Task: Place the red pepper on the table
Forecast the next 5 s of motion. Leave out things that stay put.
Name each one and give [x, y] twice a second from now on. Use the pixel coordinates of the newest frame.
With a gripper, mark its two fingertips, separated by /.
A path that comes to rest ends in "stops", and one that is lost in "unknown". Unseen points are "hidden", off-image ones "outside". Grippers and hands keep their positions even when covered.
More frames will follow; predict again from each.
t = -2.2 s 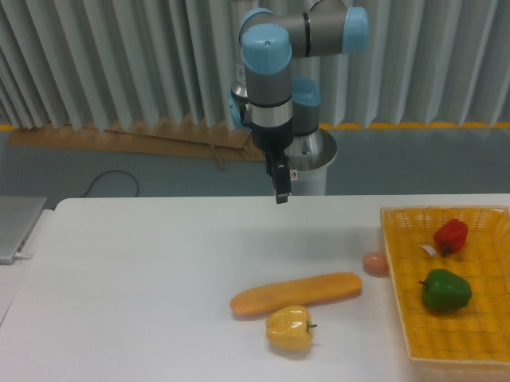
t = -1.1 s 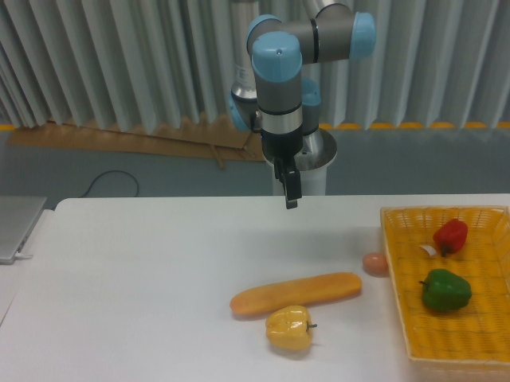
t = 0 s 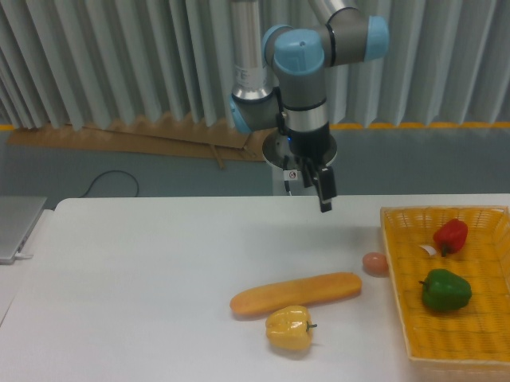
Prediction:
red bell pepper: [451, 236] [451, 236] [451, 236] [451, 236] [451, 236] [451, 236] [451, 236] [452, 238] [454, 242] [457, 246] [460, 251]
gripper: [442, 205]/[422, 182] [506, 214]/[479, 189] outside outside outside outside outside outside outside outside outside

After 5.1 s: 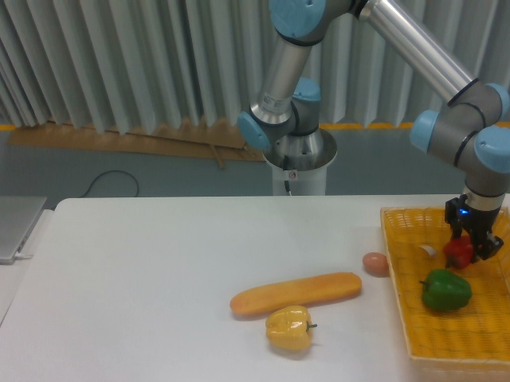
red bell pepper: [460, 251] [460, 253] [456, 251] [435, 244] [395, 230] [343, 222] [295, 233] [275, 248] [263, 253] [252, 253] [247, 259]
gripper: outside outside outside outside outside/[507, 219] [458, 223]/[446, 209] [405, 237]/[393, 223] [392, 257]/[381, 243] [374, 258]/[364, 245] [361, 256]/[352, 244] [360, 259]/[349, 248]

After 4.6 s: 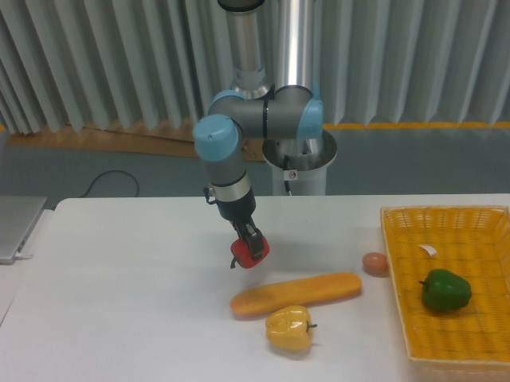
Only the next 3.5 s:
red bell pepper: [249, 252] [247, 261] [245, 268] [244, 272] [244, 274] stops
gripper: [362, 256]/[352, 244] [359, 263]/[348, 251] [353, 276]/[343, 264] [355, 280]/[345, 267] [357, 282]/[342, 264] [359, 283]/[339, 259] [386, 269]/[364, 245] [411, 257]/[401, 226]

